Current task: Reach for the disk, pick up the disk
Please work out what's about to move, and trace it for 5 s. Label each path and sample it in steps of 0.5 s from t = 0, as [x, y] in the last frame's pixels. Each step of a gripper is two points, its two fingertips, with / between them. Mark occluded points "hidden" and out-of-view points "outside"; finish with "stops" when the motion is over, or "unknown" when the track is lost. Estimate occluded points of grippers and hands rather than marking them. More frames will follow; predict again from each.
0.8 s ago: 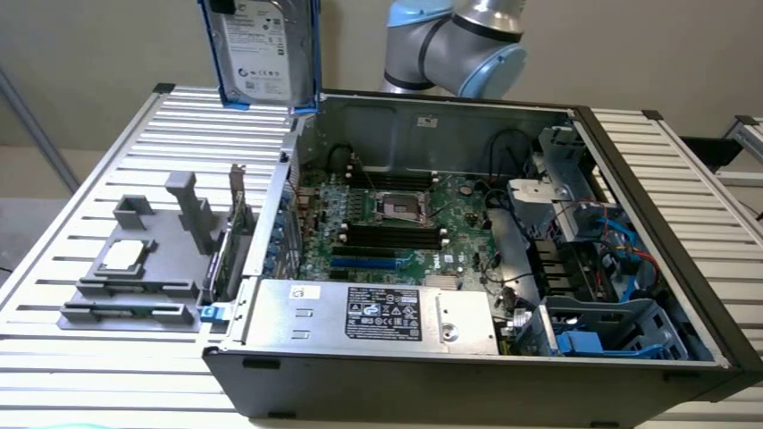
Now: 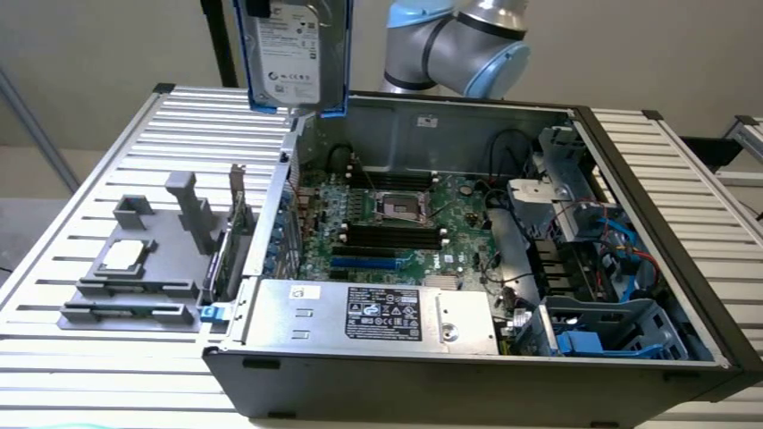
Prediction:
hard disk in blue caddy: [297, 45] [322, 49] [340, 52] [362, 57] [379, 61] [397, 67] [417, 74] [429, 81] [439, 89] [452, 98] [470, 108]
robot gripper: [259, 14]/[261, 5] [284, 18]/[286, 7] [305, 21]/[306, 10] [330, 26]/[331, 14] [346, 31]/[347, 19] [365, 38]/[366, 26] [387, 45]/[387, 33] [398, 53]/[398, 41] [408, 62]/[408, 49] [419, 72]/[419, 59] [439, 81]/[438, 68]

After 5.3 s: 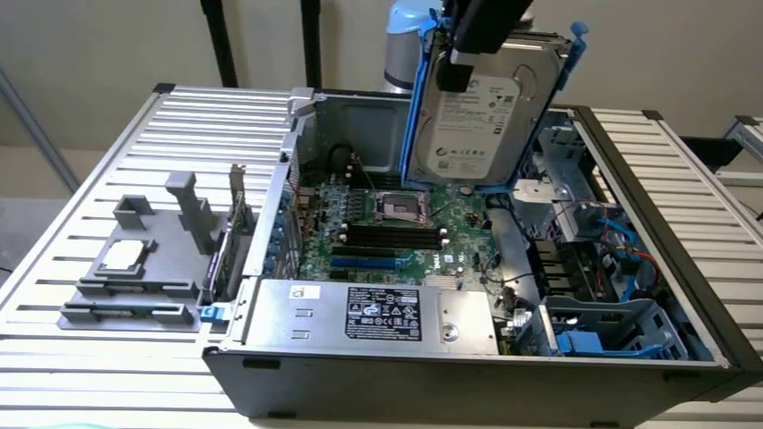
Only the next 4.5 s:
hard disk in blue caddy: [482, 113] [511, 120] [541, 125] [571, 129] [595, 136] [620, 143] [644, 150] [669, 164] [690, 171] [711, 173]
robot gripper: [452, 87]/[451, 73] [483, 95]/[480, 81] [516, 100]/[512, 85] [550, 102]/[544, 88] [579, 110]/[572, 95] [608, 117]/[600, 102] [638, 124]/[628, 108] [668, 138]/[658, 122] [695, 147]/[684, 130] [720, 151]/[708, 135]

